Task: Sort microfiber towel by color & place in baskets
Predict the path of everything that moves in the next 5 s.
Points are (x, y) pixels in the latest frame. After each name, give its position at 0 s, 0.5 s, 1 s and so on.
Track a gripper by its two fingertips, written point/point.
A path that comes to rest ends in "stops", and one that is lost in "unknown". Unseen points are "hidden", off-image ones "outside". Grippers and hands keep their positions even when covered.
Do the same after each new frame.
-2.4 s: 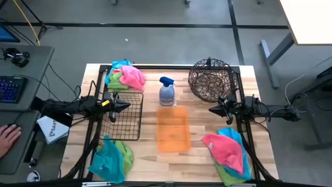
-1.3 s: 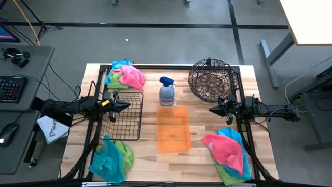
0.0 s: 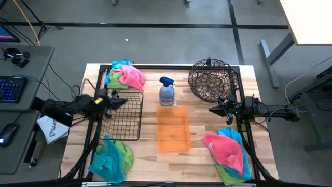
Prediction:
pink towel: (132, 77) (132, 77) (132, 77) (132, 77) (132, 77) (133, 76) (144, 63) (173, 52) (204, 66) (203, 81) (200, 78)
spray bottle with blue nozzle: (167, 92) (167, 92) (167, 92) (167, 92) (167, 92) (167, 92) (167, 92) (167, 92) (167, 92) (174, 94) (179, 95)
robot's left gripper: (127, 101)/(127, 101) (131, 82)/(131, 82) (129, 75)/(129, 75) (123, 72)/(126, 73) (125, 74)/(131, 74) (130, 78)/(133, 79) (139, 51)/(139, 51) (170, 38)/(170, 38) (204, 54)/(204, 54) (207, 72)/(207, 72) (202, 64)/(205, 67)

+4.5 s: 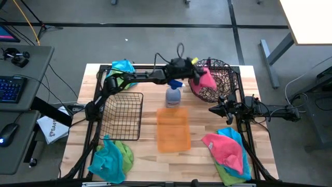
pink towel: (203, 81) (200, 78) (200, 84) (201, 85) (199, 86) (198, 86) (198, 86) (198, 86) (198, 86) (199, 86) (201, 86)
robot's left gripper: (207, 72)/(207, 72) (202, 64)/(205, 67) (204, 74)/(206, 80) (205, 75)/(206, 83) (198, 72)/(198, 80) (195, 61)/(197, 69) (178, 57)/(179, 64) (173, 64)/(173, 71) (150, 63)/(151, 69) (145, 60)/(147, 66) (145, 63)/(147, 69)
robot's right gripper: (209, 110)/(209, 110) (209, 110)/(209, 110) (209, 110)/(209, 110) (209, 110)/(209, 110) (209, 110)/(209, 110) (209, 110)/(209, 110) (210, 110)/(210, 110) (221, 85)/(221, 85) (208, 87)/(208, 87) (192, 87)/(192, 87) (207, 82)/(207, 82)

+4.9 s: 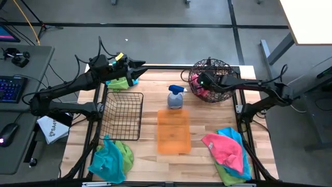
pink towel: (225, 151) (225, 151) (225, 151) (225, 151) (225, 151) (224, 151) (219, 124) (214, 74) (216, 86) (214, 87) (213, 88)
robot's left gripper: (145, 63)/(147, 68) (145, 62)/(147, 67) (144, 60)/(147, 66) (144, 60)/(147, 66) (144, 61)/(147, 67) (144, 61)/(147, 67) (142, 57)/(146, 63) stops
robot's right gripper: (204, 84)/(204, 84) (211, 77)/(211, 77) (208, 119)/(208, 118) (221, 151)/(226, 143) (228, 165)/(232, 155) (230, 159)/(231, 157) (216, 122)/(216, 121) (233, 60)/(233, 60) (213, 71)/(213, 71) (221, 52)/(221, 52) (213, 77)/(213, 77)

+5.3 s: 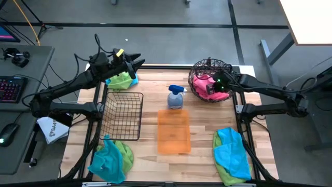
green towel: (120, 80) (120, 80) (120, 80) (120, 80) (121, 77) (132, 78) (155, 101) (173, 128) (174, 132) stops
robot's left gripper: (141, 55)/(145, 60) (141, 57)/(146, 60) (124, 70)/(131, 72) (116, 74)/(123, 77) (118, 78)/(120, 79) (126, 65)/(126, 65) (143, 97)/(143, 97) (175, 127)/(175, 127) (171, 129)/(171, 129) (173, 131)/(173, 134) (169, 131)/(167, 140)
robot's right gripper: (213, 87)/(214, 87) (210, 79)/(219, 78) (205, 72)/(213, 72) (205, 74)/(214, 74) (205, 74)/(214, 73) (204, 70)/(212, 69) (200, 71)/(207, 68) (196, 82)/(200, 77) (199, 94)/(202, 87) (195, 100)/(198, 95) (195, 104)/(197, 97)

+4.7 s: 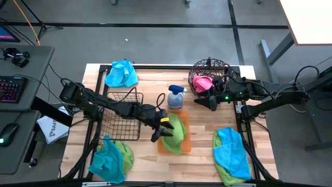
teal towel: (107, 162) (107, 162) (107, 162) (107, 162) (106, 162) (139, 119) (128, 111) (122, 107) (122, 105) (124, 110) (126, 114)
robot's left gripper: (174, 130)/(173, 136) (151, 138)/(150, 148) (125, 157)/(119, 167) (124, 155)/(118, 164) (118, 156)/(118, 156) (131, 108)/(131, 108) (123, 97)/(123, 97) (125, 94)/(125, 94) (118, 106)/(118, 106) (124, 118)/(126, 121) (127, 150)/(127, 157)
robot's right gripper: (195, 100)/(198, 95) (196, 105)/(198, 98) (197, 107)/(200, 99) (197, 107)/(200, 99) (197, 107)/(200, 98) (197, 104)/(200, 96) stops

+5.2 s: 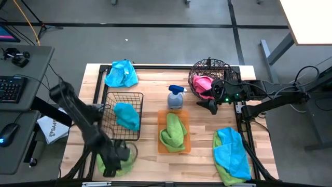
green towel: (115, 158) (115, 165) (114, 171) (136, 156) (163, 135) (174, 130) stops
robot's left gripper: (124, 160)/(121, 169) (122, 155)/(119, 163) (116, 172)/(115, 173) (158, 132)/(158, 132) (174, 115)/(174, 115) (173, 134)/(173, 134) (173, 137)/(173, 137) (174, 131)/(174, 139) (157, 107)/(159, 116) (122, 73)/(130, 76) (122, 74)/(130, 75)
robot's right gripper: (197, 103)/(201, 95) (198, 104)/(201, 96) (198, 104)/(202, 96) (197, 101)/(202, 94) (197, 101)/(202, 93) (197, 100)/(202, 93) (197, 99)/(203, 92) (198, 104)/(202, 97) (199, 110)/(201, 102) (198, 105)/(202, 98) (197, 102)/(202, 96)

